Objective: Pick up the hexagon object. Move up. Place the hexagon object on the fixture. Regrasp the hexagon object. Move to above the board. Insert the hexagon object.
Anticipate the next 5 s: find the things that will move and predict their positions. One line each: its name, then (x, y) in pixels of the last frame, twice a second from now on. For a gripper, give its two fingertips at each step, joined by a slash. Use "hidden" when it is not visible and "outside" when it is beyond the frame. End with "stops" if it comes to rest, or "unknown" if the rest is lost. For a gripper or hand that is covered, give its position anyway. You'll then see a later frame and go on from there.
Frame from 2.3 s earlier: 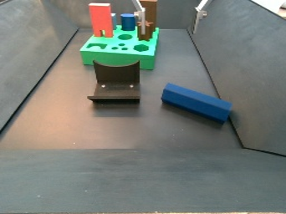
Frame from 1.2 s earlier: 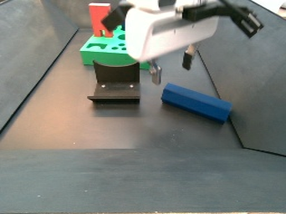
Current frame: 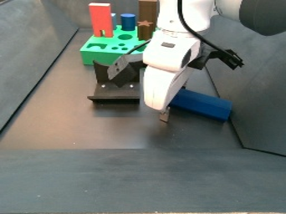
blue hexagonal prism: (196, 103) (197, 105) (197, 106) (196, 102) (200, 90) (205, 72) (209, 55) (203, 42) (182, 37) (165, 33) (153, 29)
gripper: (165, 117)/(178, 98) (169, 110)/(175, 101) (168, 109)/(174, 101) (168, 104)/(174, 96) (170, 92)/(176, 84) (171, 78)/(177, 70) (174, 60)/(181, 52) (174, 39)/(182, 33) (148, 32)/(161, 29) (145, 30)/(161, 30) (141, 26)/(157, 28)

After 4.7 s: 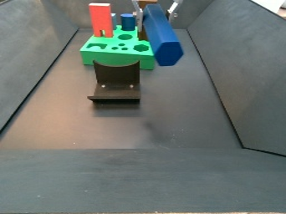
blue hexagonal prism: (161, 33) (147, 27) (135, 26) (126, 27) (120, 31) (121, 44) (120, 61) (118, 65) stops
gripper: (144, 30)/(161, 31) (135, 20)/(152, 22) (123, 15)/(139, 16) (113, 14)/(130, 14) (110, 12)/(126, 11) (112, 25)/(127, 25) (112, 48)/(126, 48) (112, 51)/(126, 51) (102, 43)/(133, 44) (98, 18)/(132, 20) outside

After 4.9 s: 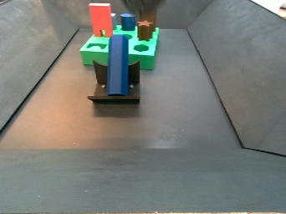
blue hexagonal prism: (118, 65) (118, 65) (118, 65) (118, 65) (118, 65) (118, 65) (118, 65) (118, 65) (118, 65) (116, 61) (109, 42)
gripper: outside outside outside outside outside outside outside (97, 17)/(133, 14) (99, 43)/(132, 40) (110, 57)/(124, 56) (101, 38)/(117, 36)

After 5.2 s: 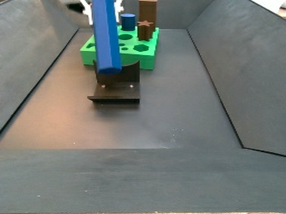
blue hexagonal prism: (106, 34) (98, 10) (91, 1) hidden hidden hidden hidden hidden (144, 12) (142, 23) (140, 24)
gripper: (98, 27)/(114, 25) outside outside outside outside outside outside outside outside (135, 8)/(148, 9) (132, 11)/(144, 12)

